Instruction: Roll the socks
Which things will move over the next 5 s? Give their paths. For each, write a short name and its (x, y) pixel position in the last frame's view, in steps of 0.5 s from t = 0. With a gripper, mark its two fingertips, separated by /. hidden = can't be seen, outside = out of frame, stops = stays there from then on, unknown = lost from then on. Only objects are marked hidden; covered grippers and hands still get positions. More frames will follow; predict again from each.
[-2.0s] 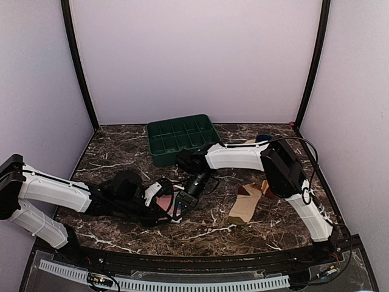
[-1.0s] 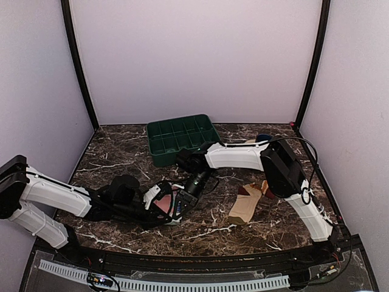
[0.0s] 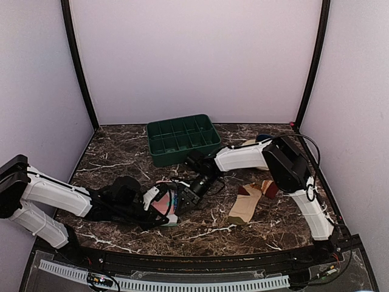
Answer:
robot's left gripper: (167, 220)/(168, 221) (166, 221)/(166, 222) (167, 222)/(168, 223) (166, 222)/(167, 223) (166, 224)/(167, 224) (167, 225)/(168, 225) (167, 226)/(167, 226) (167, 226)/(167, 226) (165, 227)/(168, 227) (152, 212)/(160, 212) (141, 204)/(148, 203)
robot's right gripper: (177, 214)/(179, 213) (180, 206)/(184, 204) (184, 207)/(188, 200) (183, 222)/(187, 210) (169, 231)/(170, 217) (170, 234)/(170, 221) (172, 230)/(172, 220) (172, 230)/(171, 223) (171, 227)/(171, 225) (168, 226)/(168, 224) (168, 225)/(168, 224)

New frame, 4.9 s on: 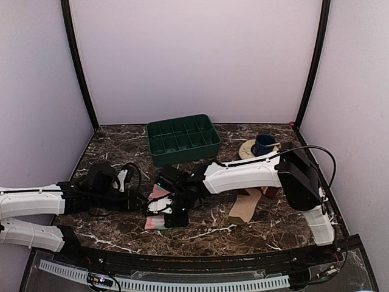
pink sock with teal patches: (159, 207) (164, 204) (168, 204) (169, 204) (172, 206) (175, 207) (178, 208) (180, 208) (185, 209) (187, 209) (188, 209)
robot's left gripper: (141, 203)/(149, 202) (139, 207)/(145, 206) (152, 214)/(158, 217) (159, 212)/(165, 217) (161, 216)/(166, 221) (171, 224)/(174, 230) (168, 220)/(173, 230) (169, 221)/(174, 231) (175, 221)/(178, 231) (180, 225)/(181, 228) (182, 228)/(183, 230)
robot's right gripper: (167, 226)/(167, 225) (170, 222)/(170, 221) (172, 222)/(173, 222) (172, 222)/(173, 222) (173, 223)/(174, 222) (178, 225)/(179, 225) (183, 225)/(183, 225) (185, 226)/(186, 226) (189, 227)/(190, 227) (192, 226)/(192, 227) (193, 225)/(195, 226)

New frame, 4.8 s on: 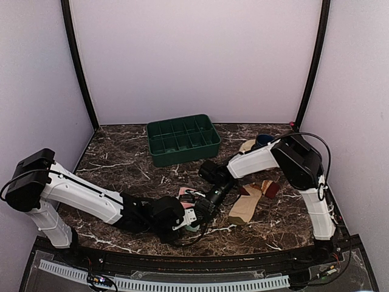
pink sock with teal patches: (188, 209) (188, 210) (187, 211) (184, 214) (181, 216) (179, 217) (178, 218) (178, 218) (178, 217) (177, 214) (177, 214)
robot's left gripper: (181, 227)/(182, 229) (183, 229)/(184, 231) (183, 229)/(184, 231) (179, 229)/(180, 230) (177, 229)/(178, 230) (176, 230)/(176, 230) (175, 230)/(175, 231) (174, 231)/(175, 232) (174, 230)/(175, 231) (170, 218)/(173, 219) (163, 205)/(170, 207)
robot's right gripper: (193, 226)/(194, 226) (194, 218)/(197, 219) (194, 209)/(197, 209) (203, 207)/(206, 205) (197, 217)/(201, 208) (191, 232)/(193, 218) (187, 234)/(189, 220) (186, 234)/(186, 222) (185, 230)/(185, 228) stops

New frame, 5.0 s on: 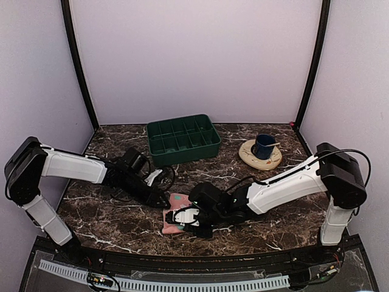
pink sock with teal patches: (177, 214) (177, 214) (177, 213) (175, 210) (172, 213) (171, 217) (171, 218) (173, 220) stops
robot's left gripper: (163, 205)/(170, 207) (167, 201)/(174, 202) (174, 201)/(175, 201) (168, 193)/(168, 193) (159, 202)/(159, 202) (159, 208)/(160, 208) (158, 208)/(160, 208) (152, 195)/(158, 196) (156, 207)/(160, 209) (161, 224)/(165, 229) (165, 230)/(169, 236)

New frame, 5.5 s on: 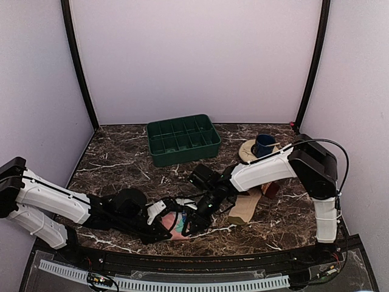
robot's left gripper: (169, 233)/(171, 237) (171, 237)/(172, 238) (174, 238)/(175, 239) (171, 236)/(172, 236) (175, 237)/(176, 237) (177, 236)/(178, 236) (178, 236)/(179, 236) (178, 236)/(178, 236) (177, 236)/(178, 236) (174, 222)/(177, 222) (161, 208)/(166, 209)
robot's right gripper: (184, 235)/(184, 234) (185, 237)/(185, 234) (188, 236)/(190, 232) (193, 232)/(195, 227) (192, 235)/(194, 224) (193, 239)/(194, 224) (190, 246)/(189, 230) (189, 245)/(187, 232) (188, 240)/(187, 234) (186, 237)/(186, 233) (187, 234)/(187, 231)

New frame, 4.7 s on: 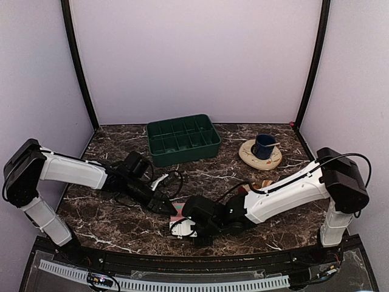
pink sock with teal patches: (181, 221) (182, 221) (188, 223) (194, 224) (196, 225) (196, 227) (197, 228) (198, 228) (199, 229) stops
robot's left gripper: (172, 213)/(176, 214) (157, 205)/(162, 207) (162, 214)/(168, 218) (169, 220)/(174, 229) (185, 221)/(189, 234) (189, 225)/(191, 238) (191, 233)/(191, 234) (192, 232)/(193, 234) (194, 233)/(194, 235) (194, 237)/(194, 239) (194, 237)/(195, 238)
robot's right gripper: (186, 237)/(186, 233) (188, 233)/(188, 230) (193, 233)/(193, 231) (197, 233)/(197, 232) (198, 234)/(198, 233) (198, 235)/(199, 234) (199, 235)/(200, 234) (202, 234)/(203, 231) (209, 229)/(211, 226) (218, 223)/(222, 218) (216, 235)/(220, 224)

